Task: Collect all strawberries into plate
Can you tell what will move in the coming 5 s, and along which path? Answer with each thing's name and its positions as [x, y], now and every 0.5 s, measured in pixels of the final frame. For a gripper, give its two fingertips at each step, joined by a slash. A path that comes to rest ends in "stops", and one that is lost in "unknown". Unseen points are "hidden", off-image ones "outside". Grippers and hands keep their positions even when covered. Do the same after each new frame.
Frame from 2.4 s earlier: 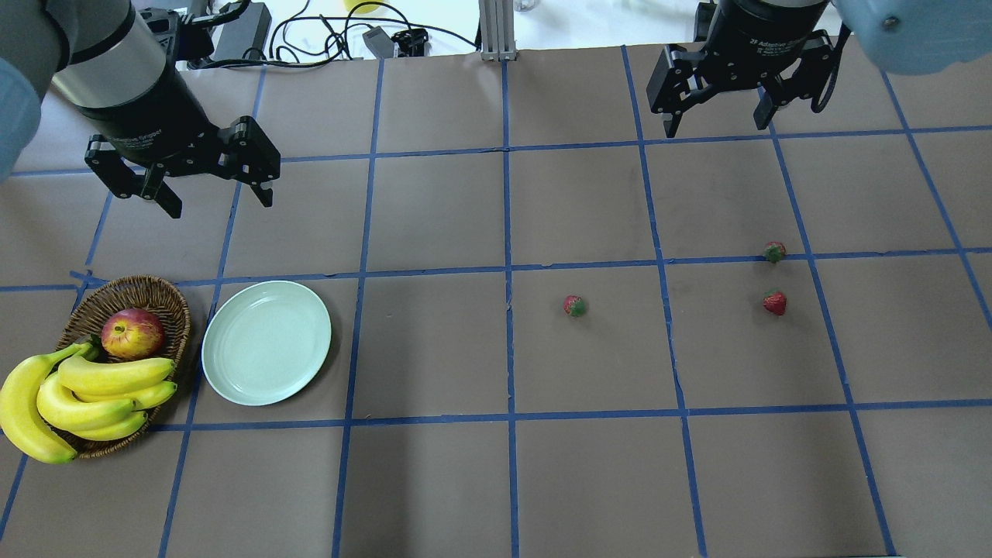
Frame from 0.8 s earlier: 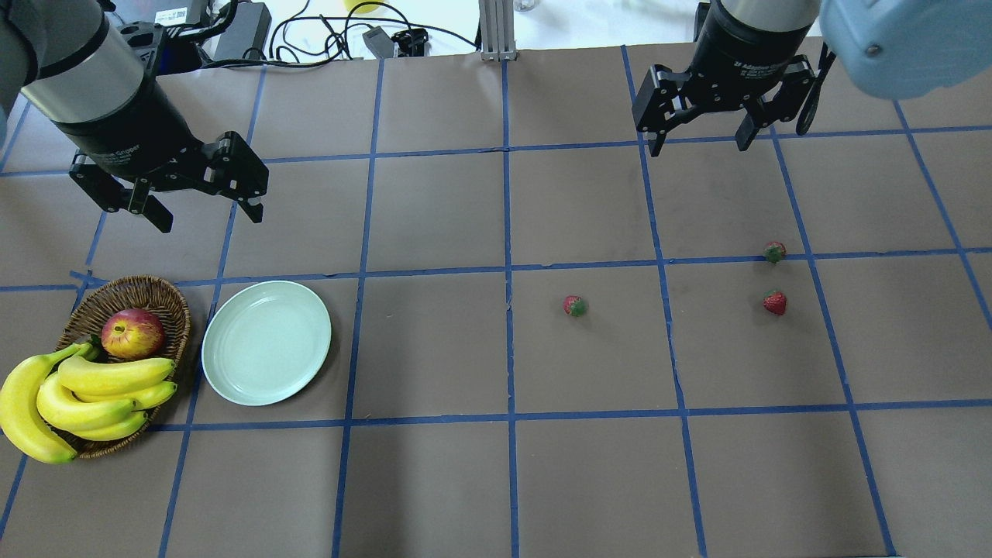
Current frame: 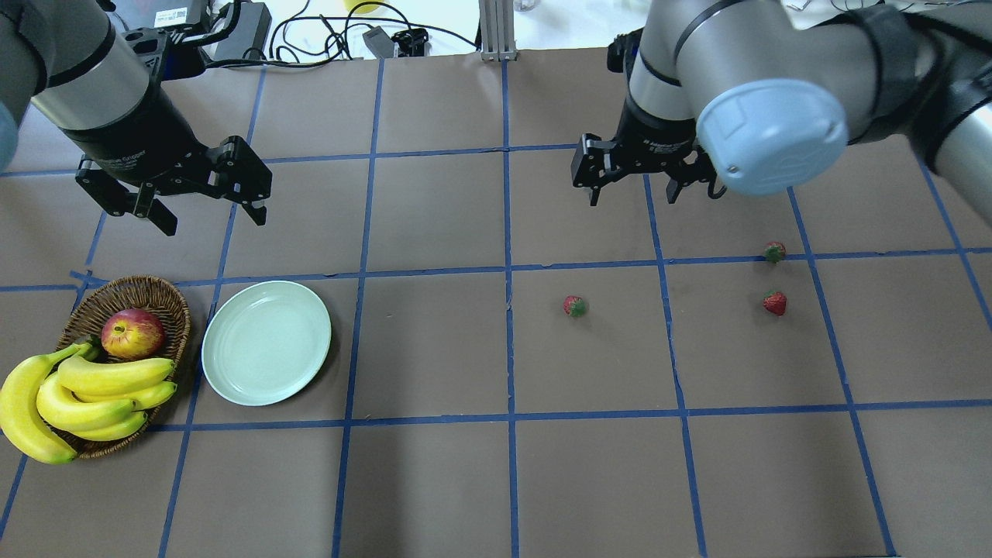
red strawberry: [575, 307] [575, 307] [575, 307] [575, 307] [573, 307] [573, 304] [530, 341] [483, 382] [477, 403] stops
robot's right gripper: [597, 199]/[669, 197] [563, 256]/[622, 258] [548, 305]/[603, 309] [545, 304]/[593, 306] [556, 305]/[586, 306] [565, 303]/[585, 304] [484, 322]/[504, 326] [458, 344]/[498, 353] [457, 315]/[515, 323] [587, 264]/[649, 262] [731, 272]/[795, 270]

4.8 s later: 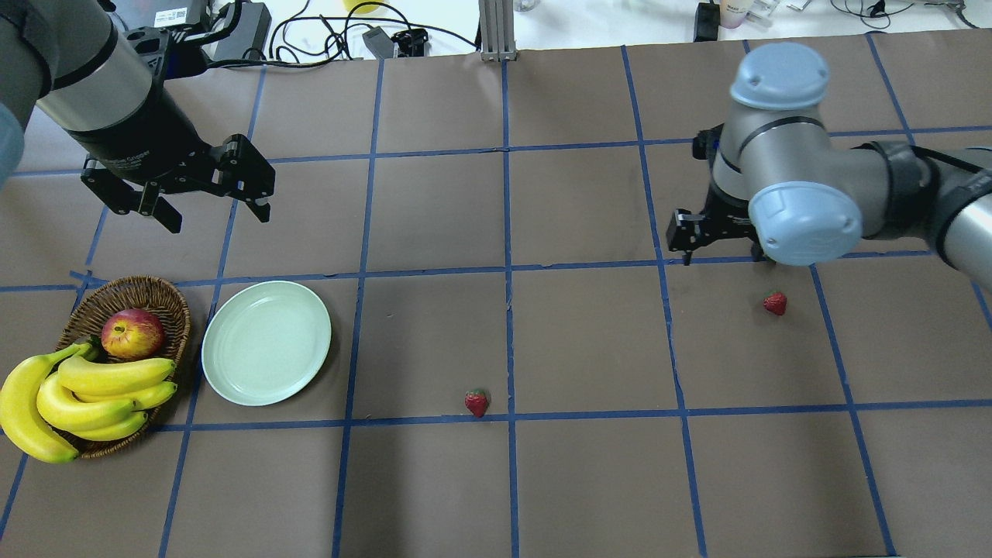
red strawberry: [775, 304] [775, 304] [775, 304] [775, 304] [780, 304] [777, 296] [658, 287] [498, 308] hidden hidden hidden
robot's right gripper: [682, 259]/[746, 256] [753, 294]/[816, 294] [746, 296]/[801, 291] [756, 304]/[805, 297] [762, 310]/[792, 306] [768, 307]/[786, 304] [659, 279]/[679, 279] [491, 308]/[510, 311] [459, 336]/[478, 339] [470, 312]/[520, 315] [655, 251]/[715, 248]

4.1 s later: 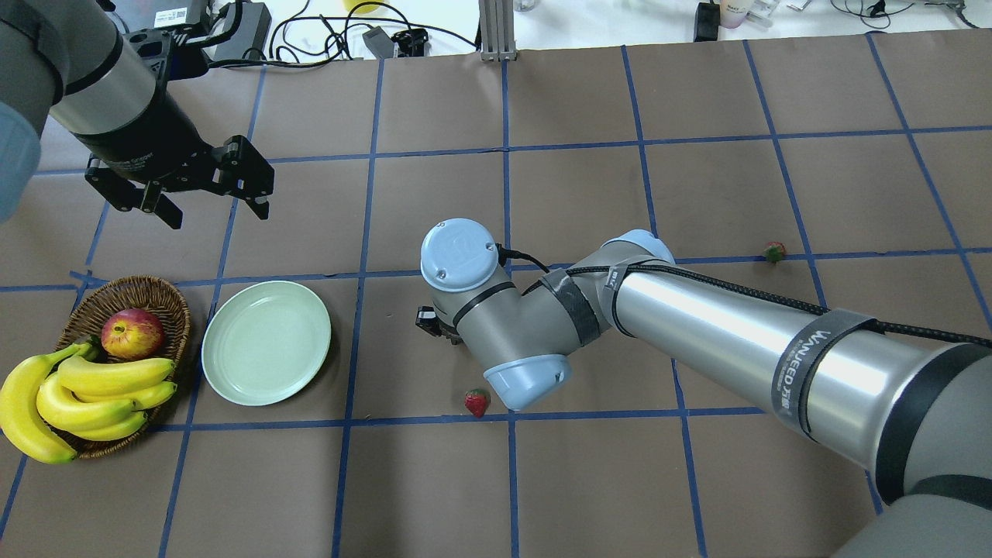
strawberry with green leaves: [773, 251] [773, 251] [773, 251] [773, 251] [773, 251] [774, 251] [775, 252] [774, 245] [622, 279] hidden hidden
robot's left gripper: [183, 223]/[263, 213] [185, 224]/[265, 214] [186, 224]/[266, 215] [187, 222]/[266, 213] [179, 214]/[261, 205] [179, 215]/[261, 206] [182, 220]/[263, 210] [184, 221]/[265, 211] [190, 222]/[270, 213] [203, 224]/[282, 216] [215, 227]/[292, 219]
robot's right gripper: [459, 337]/[478, 340] [495, 298]/[551, 299] [689, 246]/[750, 244] [742, 240]/[798, 246] [744, 242]/[797, 252] [755, 253]/[793, 261] [765, 259]/[785, 264] [763, 252]/[782, 255] [619, 276]/[638, 280] [464, 341]/[482, 348] [434, 351]/[451, 358]

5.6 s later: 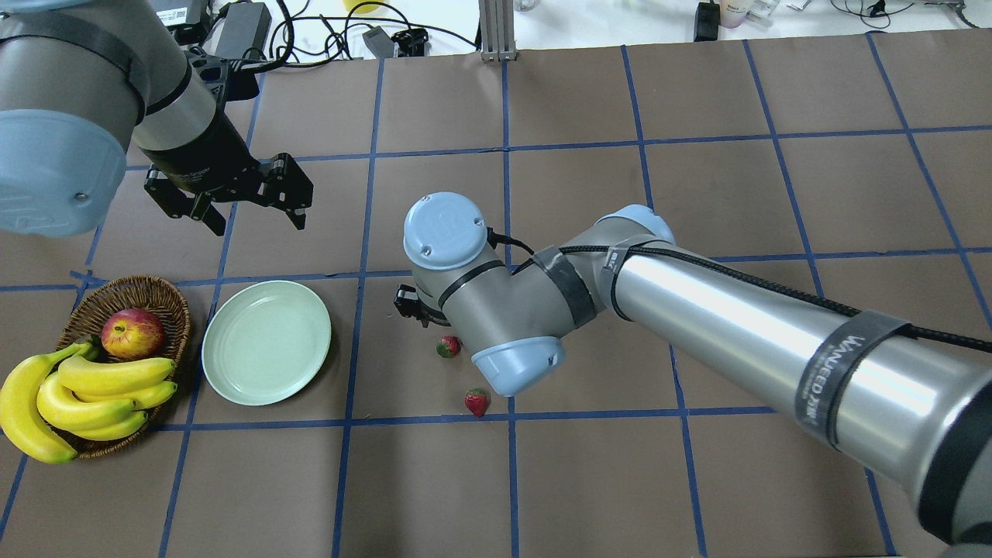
strawberry with green leaves: [448, 347] [448, 347] [448, 347] [448, 347] [448, 347] [448, 347] [448, 347] [448, 347] [443, 344] [417, 319] hidden
robot's left gripper: [226, 230]/[300, 223] [230, 230]/[303, 223] [236, 234]/[308, 227] [291, 247]/[363, 247] [364, 305]/[427, 307] [395, 327]/[451, 336] [404, 329]/[457, 342] [412, 330]/[461, 343] [425, 344]/[449, 351] [418, 328]/[436, 333] [311, 283]/[330, 285]
robot's right gripper: [434, 324]/[472, 333] [534, 265]/[598, 268] [652, 188]/[727, 186] [673, 125]/[753, 123] stops

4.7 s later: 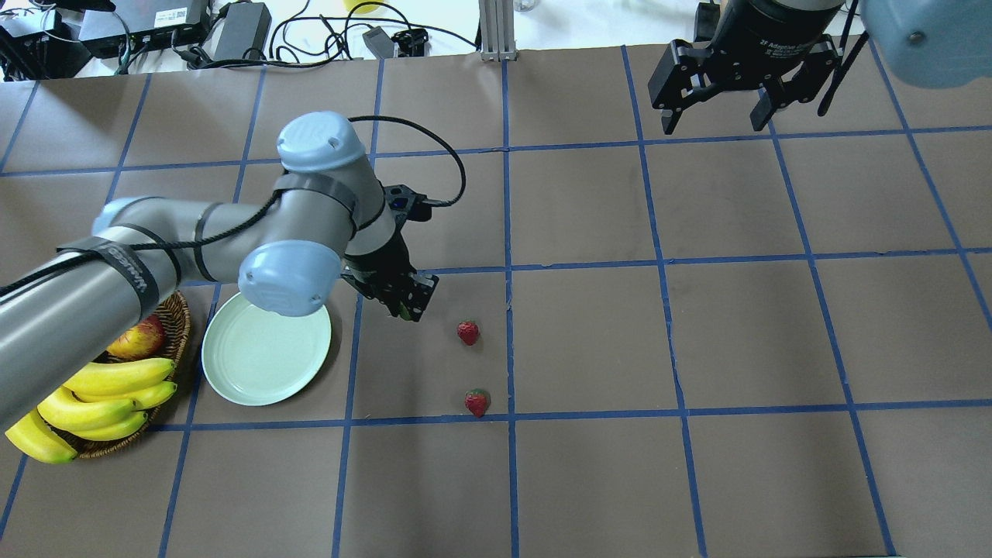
strawberry with green leaves: [408, 310] hidden hidden hidden [225, 352] [232, 353] stops
robot's left gripper: [398, 314]/[416, 317] [277, 284]/[296, 284] [231, 305]/[249, 305] [224, 302]/[243, 302] [221, 309]/[257, 309] [213, 299]/[268, 300] [294, 271]/[352, 269] [371, 290]/[429, 282] [411, 307]/[467, 296] [423, 329]/[476, 320] [437, 338]/[483, 330]

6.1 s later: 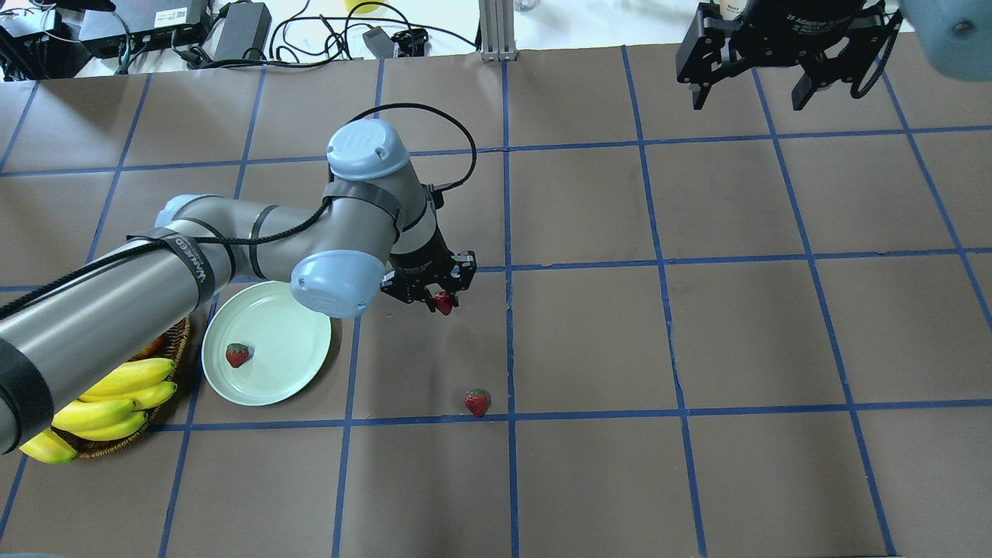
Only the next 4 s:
red strawberry: [443, 302] [321, 280] [264, 327] [267, 333] [267, 333] [267, 333] [267, 333] hidden hidden
robot's left gripper: [434, 308]/[453, 303] [313, 280]/[332, 276] [254, 331]/[275, 326] [244, 316]/[297, 305] [339, 306]/[396, 296] [424, 338]/[484, 334] [434, 377]/[492, 375] [444, 395]/[498, 393] [460, 402]/[490, 400]
robot's right gripper: [699, 102]/[791, 103] [665, 122]/[749, 125] [660, 128]/[744, 131] stops

